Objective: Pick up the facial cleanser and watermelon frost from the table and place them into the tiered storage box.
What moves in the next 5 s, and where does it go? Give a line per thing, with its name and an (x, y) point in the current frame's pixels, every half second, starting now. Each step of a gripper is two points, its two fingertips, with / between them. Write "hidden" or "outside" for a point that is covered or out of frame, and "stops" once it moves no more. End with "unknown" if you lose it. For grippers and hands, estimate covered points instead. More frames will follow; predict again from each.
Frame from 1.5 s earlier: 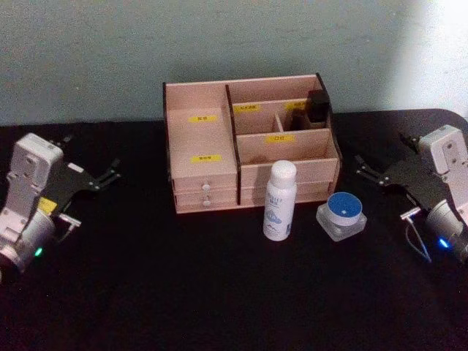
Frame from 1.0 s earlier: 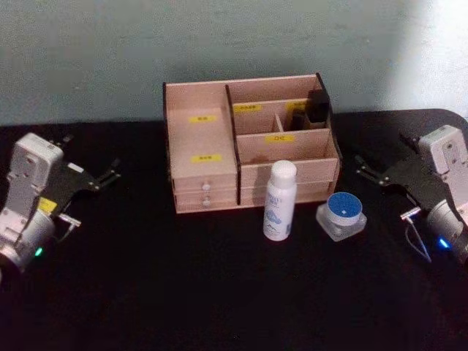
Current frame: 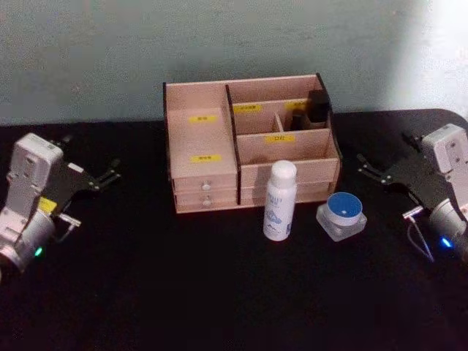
robot's right gripper: (363, 156)/(405, 132) (362, 173)/(404, 147) (323, 204)/(360, 171) (296, 220)/(329, 186) (283, 217)/(315, 186) (274, 213)/(305, 184) (269, 207)/(300, 178) (263, 205)/(294, 177) (260, 204)/(290, 176) stops

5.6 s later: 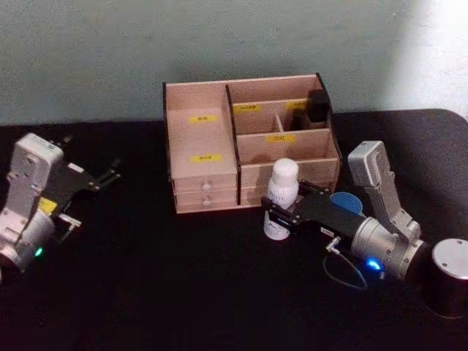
white spray bottle: (282, 199) (281, 197) (283, 176) (288, 137) (290, 104) (285, 92) (278, 88) (274, 88) (270, 91) (268, 98) (268, 108)
robot's right gripper: (266, 198)/(284, 182) (265, 198)/(283, 181) (268, 177)/(286, 160) (274, 125)/(294, 109) (275, 97)/(296, 84) (269, 90)/(290, 77) (262, 85)/(283, 73) (259, 84)/(280, 72) (255, 87)/(276, 75) (254, 97)/(274, 85) (253, 107)/(273, 95)

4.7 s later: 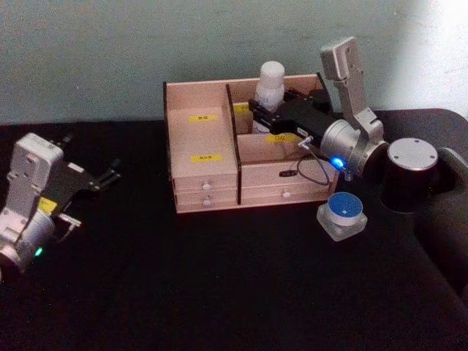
white spray bottle: (268, 103) (268, 111) stops
robot's right gripper: (254, 101)/(273, 90) (254, 109)/(273, 98) (255, 112)/(275, 101) (256, 112)/(275, 101) (250, 116)/(282, 98) (249, 116)/(283, 98) (252, 105)/(286, 86) (277, 94)/(314, 74) (316, 124)/(351, 100) (339, 177)/(374, 153) (343, 198)/(377, 175)

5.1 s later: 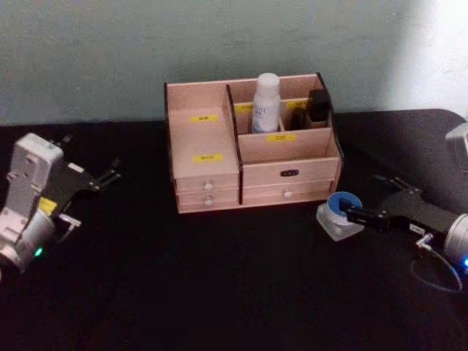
robot's right gripper: (343, 201)/(376, 179) (339, 207)/(372, 185) (335, 213)/(367, 191) (334, 216)/(366, 194) (333, 218)/(365, 197) (334, 219)/(366, 198) (333, 219)/(365, 198) (333, 219)/(365, 198) (337, 215)/(360, 201) (337, 215)/(360, 201) (331, 220)/(352, 203)

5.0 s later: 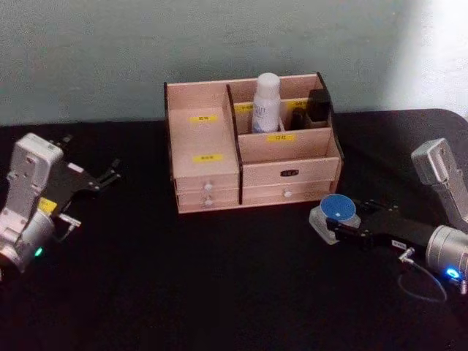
clear jar with blue lid: (335, 219) (311, 211) (279, 191) (252, 168) (233, 155) (217, 148) (210, 145) (209, 140) (207, 138) (205, 138) (203, 138)
robot's right gripper: (331, 220)/(352, 203) (309, 213)/(328, 193) (277, 192)/(295, 170) (251, 170)/(268, 147) (229, 156)/(246, 134) (212, 150)/(230, 129) (205, 145)/(223, 125) (203, 140)/(221, 121) stops

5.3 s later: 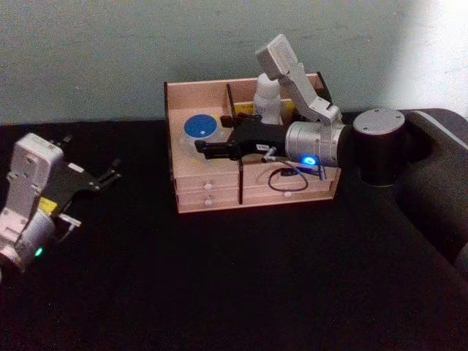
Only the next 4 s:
robot's right gripper: (199, 143)/(223, 119) (198, 144)/(224, 119) (198, 139)/(224, 111) (225, 140)/(253, 110) (313, 159)/(345, 133) (392, 146)/(437, 131) (383, 173)/(426, 161) stops

